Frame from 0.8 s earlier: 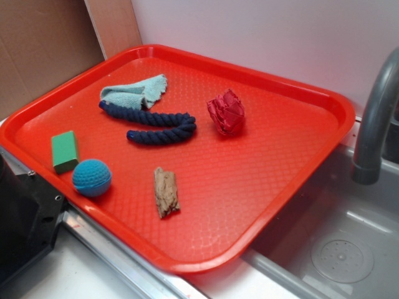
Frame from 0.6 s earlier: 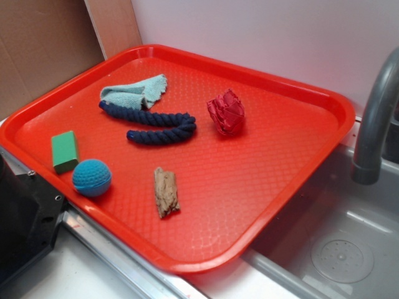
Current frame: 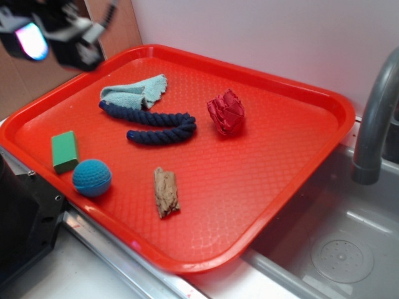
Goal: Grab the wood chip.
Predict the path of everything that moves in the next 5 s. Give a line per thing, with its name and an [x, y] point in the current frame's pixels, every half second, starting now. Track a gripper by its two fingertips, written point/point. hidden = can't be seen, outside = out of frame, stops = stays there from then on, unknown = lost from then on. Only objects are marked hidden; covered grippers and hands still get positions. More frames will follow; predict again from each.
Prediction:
brown wood chip: [166, 192] [165, 192] [160, 192] [153, 192] [127, 189] [127, 189] [127, 189] [127, 189] [127, 189] [122, 187] [109, 156]
robot's right gripper: [44, 65]/[86, 72] [116, 129]/[163, 141] [149, 182]/[187, 197] [161, 188]/[182, 197] [148, 168]/[162, 177] [93, 47]/[101, 49] [97, 68]/[117, 78] [111, 135]/[135, 162] [123, 172]/[142, 200] [128, 182]/[142, 205] [121, 186]/[131, 201]

